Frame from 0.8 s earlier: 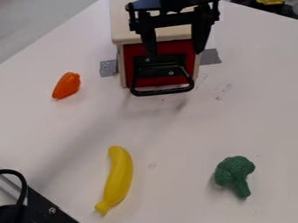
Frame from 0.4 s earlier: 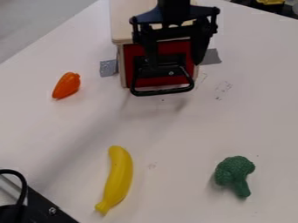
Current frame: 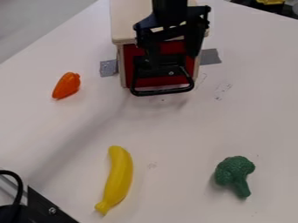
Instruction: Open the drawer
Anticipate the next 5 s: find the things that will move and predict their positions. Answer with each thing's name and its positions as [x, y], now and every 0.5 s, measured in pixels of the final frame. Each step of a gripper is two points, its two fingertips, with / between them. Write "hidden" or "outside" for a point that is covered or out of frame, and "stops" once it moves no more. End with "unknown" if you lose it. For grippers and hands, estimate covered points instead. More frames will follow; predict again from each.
red wooden drawer with black handle: [158, 52] [158, 52] [158, 52] [158, 52] [159, 52] [160, 52] [160, 52] [160, 59] [161, 66] [162, 75] [162, 79]
black robot gripper: [155, 69]/[192, 58] [146, 73]/[172, 53] [142, 81]/[160, 55] [141, 91]/[158, 69] [141, 97]/[157, 77] [136, 109]/[152, 88] [134, 115]/[151, 94] [137, 121]/[149, 105] [139, 128]/[148, 116] [139, 139]/[148, 128] [139, 144]/[148, 132]

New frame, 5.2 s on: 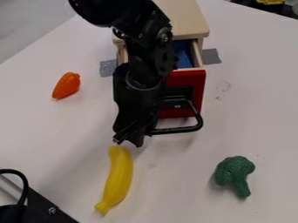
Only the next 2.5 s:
black robot gripper: [139, 147]/[149, 134] [139, 156]/[158, 133] [146, 128]/[176, 107] [145, 63]/[190, 49] [133, 51]/[184, 50] [137, 57]/[188, 57]

